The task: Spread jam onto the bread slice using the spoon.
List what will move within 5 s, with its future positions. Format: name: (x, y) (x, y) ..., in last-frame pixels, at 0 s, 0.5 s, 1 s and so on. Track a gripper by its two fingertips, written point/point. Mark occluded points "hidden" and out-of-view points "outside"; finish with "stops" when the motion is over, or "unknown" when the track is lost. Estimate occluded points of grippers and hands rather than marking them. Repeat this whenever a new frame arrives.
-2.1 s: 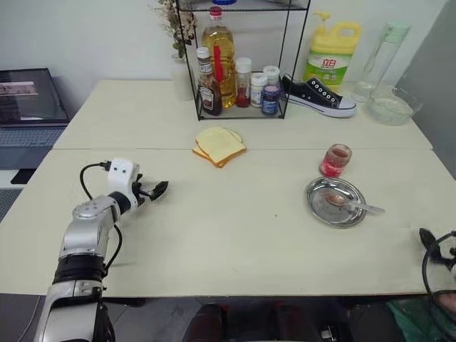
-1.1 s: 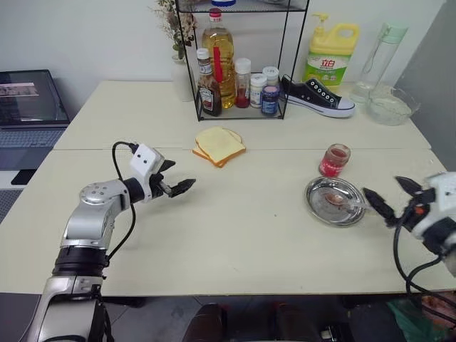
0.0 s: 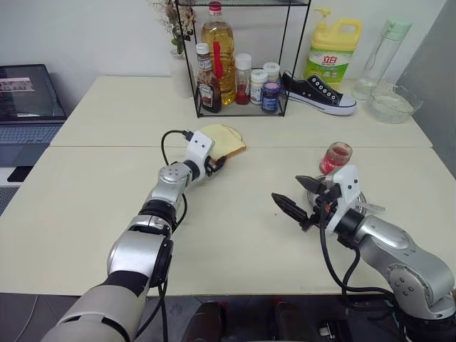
bread slice: (220, 144) (216, 137) (227, 169) (238, 196) (243, 202) (243, 207) stops
metal spoon: (353, 204) (353, 204) (353, 204) (353, 204) (353, 204) (353, 204) (352, 203) (350, 202) (349, 201) (348, 200) (352, 193)
left gripper: (209, 145)/(227, 156) (216, 146)/(219, 148) (224, 180)/(226, 182) (231, 210)/(232, 213) (236, 217)/(236, 221) (240, 207)/(242, 224) (254, 168)/(260, 189) (269, 170)/(277, 192) (269, 170)/(277, 192) (269, 170)/(276, 192) (266, 165)/(274, 187)
right gripper: (271, 193)/(295, 176) (272, 193)/(296, 177) (272, 195)/(296, 179) (272, 204)/(295, 187) (273, 218)/(293, 199) (291, 225)/(314, 209) (355, 221)/(381, 220) (369, 198)/(373, 192) (366, 198)/(369, 192) (363, 199)/(366, 193) (369, 190)/(371, 185)

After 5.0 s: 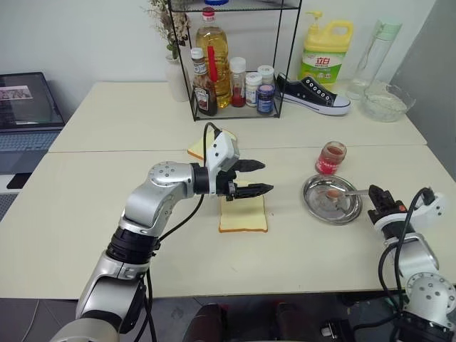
metal spoon: (352, 193) (362, 144) (355, 139) (349, 137) (344, 142) (345, 137) (351, 135) (360, 128) (326, 139) (271, 167) (248, 196)
left gripper: (266, 165)/(274, 187) (275, 147)/(282, 170) (282, 146)/(289, 169) (282, 145)/(289, 168) (281, 142)/(290, 165) (281, 143)/(289, 166) (280, 145)/(288, 167) (270, 150)/(278, 172) (243, 168)/(250, 189) (213, 192)/(221, 213) (206, 211)/(215, 233)
right gripper: (369, 190)/(371, 185) (383, 135)/(385, 129) (371, 128)/(371, 123) (361, 123)/(360, 118) (351, 129)/(350, 125) (358, 122)/(357, 117) (370, 122)/(369, 117) (384, 120)/(384, 114) (349, 129)/(349, 123) (287, 151)/(285, 146) (254, 178)/(252, 173)

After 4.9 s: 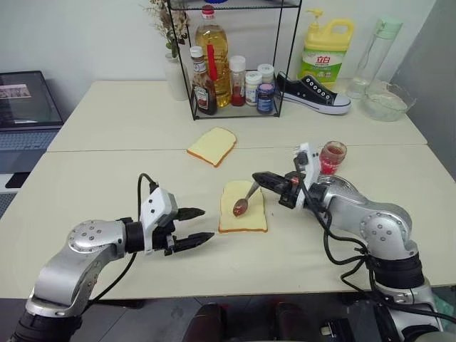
metal spoon: (247, 197) (249, 190) (248, 195) (247, 201) (250, 204) (256, 193) (256, 192) (249, 193) (255, 185) stops
right gripper: (254, 179)/(252, 174) (253, 174)/(252, 170) (255, 179)/(254, 175) (258, 185)/(256, 181) (262, 189)/(260, 184) (268, 176)/(266, 170) (267, 174)/(265, 168) (258, 175)/(256, 170) (266, 167)/(265, 162) stops

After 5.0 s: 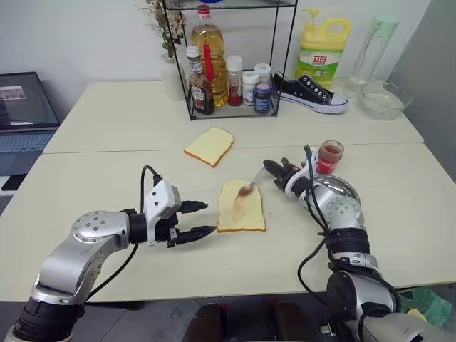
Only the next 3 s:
metal spoon: (253, 182) (239, 199) (256, 183) (321, 185) (351, 192) (347, 194) (346, 194)
left gripper: (209, 205)/(217, 227) (208, 207)/(217, 229) (209, 204)/(217, 226) (252, 184)/(255, 209) (276, 183)/(278, 208) (282, 186)/(283, 210) (253, 177)/(258, 200)
right gripper: (264, 166)/(263, 161) (250, 183)/(248, 178) (269, 167)/(267, 162) (343, 171)/(341, 166) (372, 186)/(372, 180) (368, 191)/(369, 185) (372, 189)/(372, 181)

